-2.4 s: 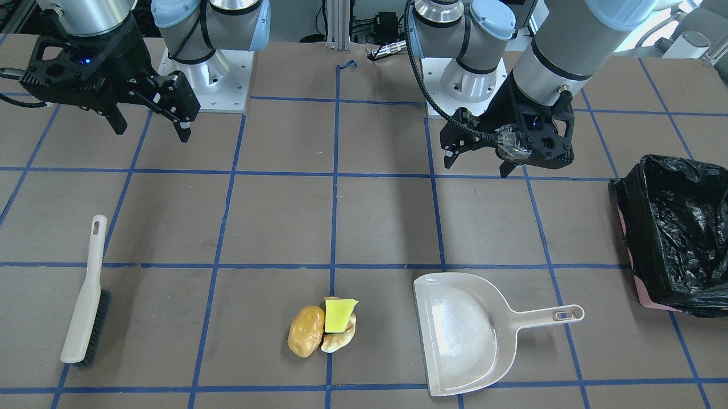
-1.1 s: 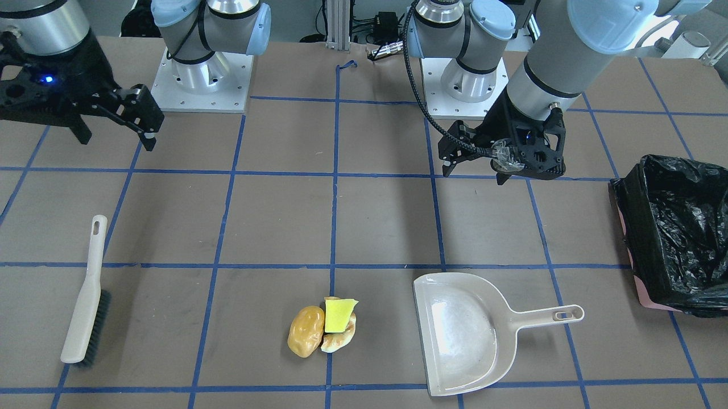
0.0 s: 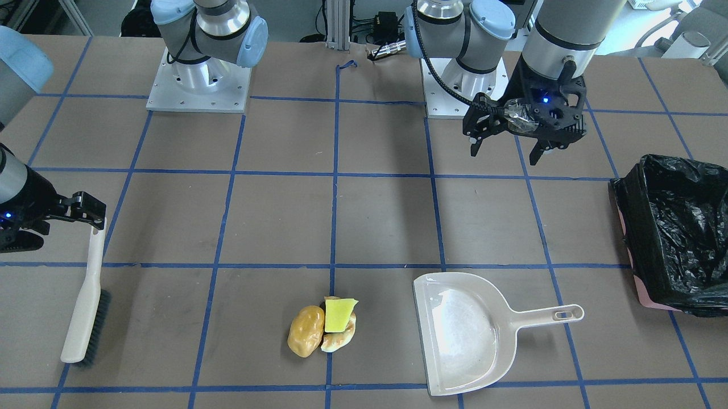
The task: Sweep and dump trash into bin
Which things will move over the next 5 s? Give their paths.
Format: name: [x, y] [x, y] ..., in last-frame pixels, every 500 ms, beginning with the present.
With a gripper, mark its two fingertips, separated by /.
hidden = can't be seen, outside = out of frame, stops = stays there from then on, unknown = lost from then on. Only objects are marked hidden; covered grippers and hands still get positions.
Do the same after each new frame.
white hand brush: [88, 302] [88, 302] [88, 302] [88, 302] [87, 302] [86, 302] [88, 303] [116, 307] [144, 312] [180, 312] [221, 309]
robot's left gripper: [528, 162]/[474, 154] [564, 208]/[513, 185] [585, 264]/[544, 226] [576, 307]/[552, 261] [565, 329]/[551, 281] [557, 338]/[545, 291] [552, 339]/[541, 294] [548, 338]/[537, 296] [546, 332]/[539, 305] [541, 328]/[536, 312] [539, 327]/[534, 311]
robot's right gripper: [101, 224]/[50, 229] [105, 237]/[57, 241] [113, 237]/[69, 239] [114, 238]/[74, 239] [114, 239]/[81, 239] [112, 239]/[88, 239] [108, 240]/[95, 240] [111, 243]/[99, 243] [154, 249]/[141, 249] [216, 245]/[204, 244] [265, 235]/[253, 233]

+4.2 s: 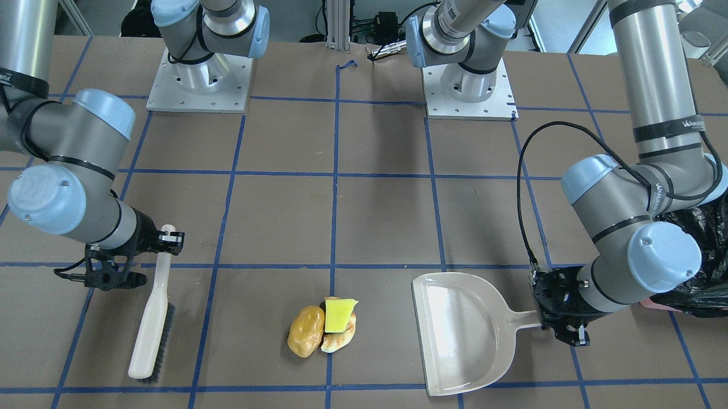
white hand brush: [155, 314] [196, 311] [237, 308] [278, 305] [315, 311] [351, 318] [383, 315] [409, 312] [423, 307] [392, 308] [315, 312]
golden-brown potato: [306, 331] [306, 331] [307, 331] [307, 331] [340, 338] [375, 345] [406, 347] [433, 351] [450, 354] [459, 356] [463, 358]
yellow sponge piece: [339, 314] [339, 314] [339, 314] [339, 314] [362, 310] [387, 306] [418, 306] [445, 307] [457, 309] [463, 311] [466, 312]
pale curved bread piece: [339, 335] [339, 335] [339, 335] [339, 335] [364, 330] [390, 325] [422, 324] [448, 325] [460, 325] [466, 325] [468, 326]
robot's right gripper: [178, 250]/[166, 249] [238, 241]/[226, 240] [275, 232]/[263, 231] [298, 235]/[287, 233] [334, 247]/[322, 245] [370, 252]/[358, 249] [405, 252]/[393, 249] [433, 247]/[421, 245] [451, 242]/[439, 239] [428, 243]/[416, 240] [355, 242]/[343, 239]

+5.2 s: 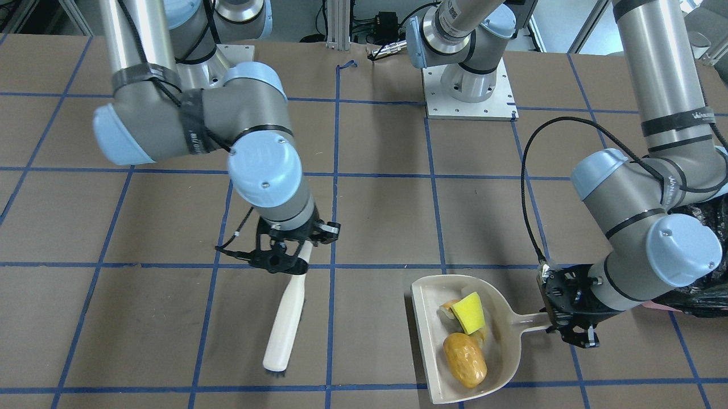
white hand brush: [288, 314] [229, 309] [170, 304] [112, 299] [86, 300] [84, 301] [86, 301] [88, 302] stops
white dustpan: [474, 335] [535, 300] [596, 265] [657, 230] [711, 167] [721, 163] [720, 174] [720, 184] [722, 196] [721, 199] [720, 202]
golden-brown potato: [464, 359] [528, 322] [591, 284] [655, 247] [712, 179] [722, 175] [721, 187] [719, 199] [702, 214] [681, 234] [664, 250]
yellow sponge piece: [468, 312] [529, 277] [591, 241] [653, 205] [715, 145] hidden hidden hidden hidden hidden hidden
pale curved bread piece: [469, 326] [526, 289] [584, 252] [642, 215] [706, 152] hidden hidden hidden hidden hidden hidden
robot's left gripper: [548, 330]/[542, 314] [597, 323]/[590, 306] [673, 288]/[665, 273] outside outside outside outside outside outside outside outside
robot's right gripper: [318, 240]/[305, 238] [227, 235]/[214, 234] [159, 236]/[146, 236] [129, 234]/[116, 235] [111, 235]/[98, 234] [108, 240]/[95, 240] [110, 239]/[98, 239] [112, 239]/[100, 239] [115, 240]/[91, 240] [98, 235]/[50, 234] [85, 196]/[28, 190]

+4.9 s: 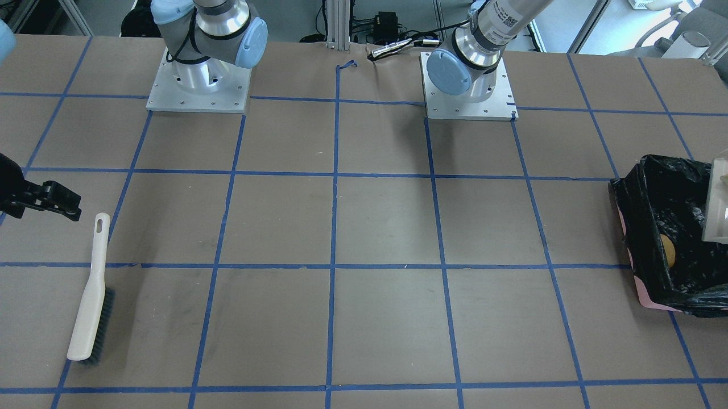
white dustpan: [720, 202] hidden hidden hidden hidden hidden [678, 214] [624, 235] [558, 261] [488, 291] [471, 318]
robot's left gripper: outside outside outside outside outside outside outside [725, 239]/[716, 222] [635, 262]/[628, 245] [574, 290]/[568, 272] [550, 322]/[546, 305]
robot's right gripper: [79, 204]/[23, 200] [160, 171]/[101, 167] [188, 156]/[130, 155] [191, 155]/[133, 154] stops

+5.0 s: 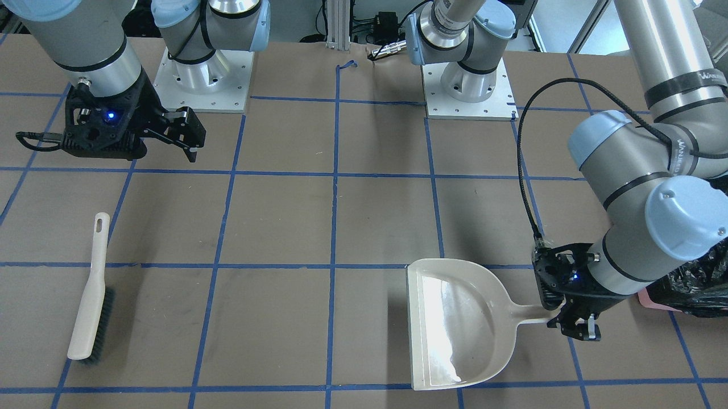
white dustpan: [470, 320] [463, 327] [457, 335] [457, 329] [458, 326] stops
robot's left gripper: [550, 324]/[545, 306] [545, 342]/[541, 324] [530, 349]/[528, 332] [532, 344]/[530, 327] [533, 342]/[532, 325] [534, 342]/[533, 326] [535, 345]/[533, 322] [541, 342]/[535, 310] [552, 316]/[533, 282] [566, 257]/[530, 227] [563, 197]/[510, 176]
robot's right gripper: [193, 158]/[137, 157] [193, 158]/[137, 157] [193, 158]/[137, 157] [193, 158]/[137, 157] [193, 158]/[137, 157] [193, 159]/[137, 157] [188, 154]/[131, 151] [188, 151]/[131, 146] [189, 145]/[133, 140] [197, 116]/[142, 111] [198, 127]/[142, 123]

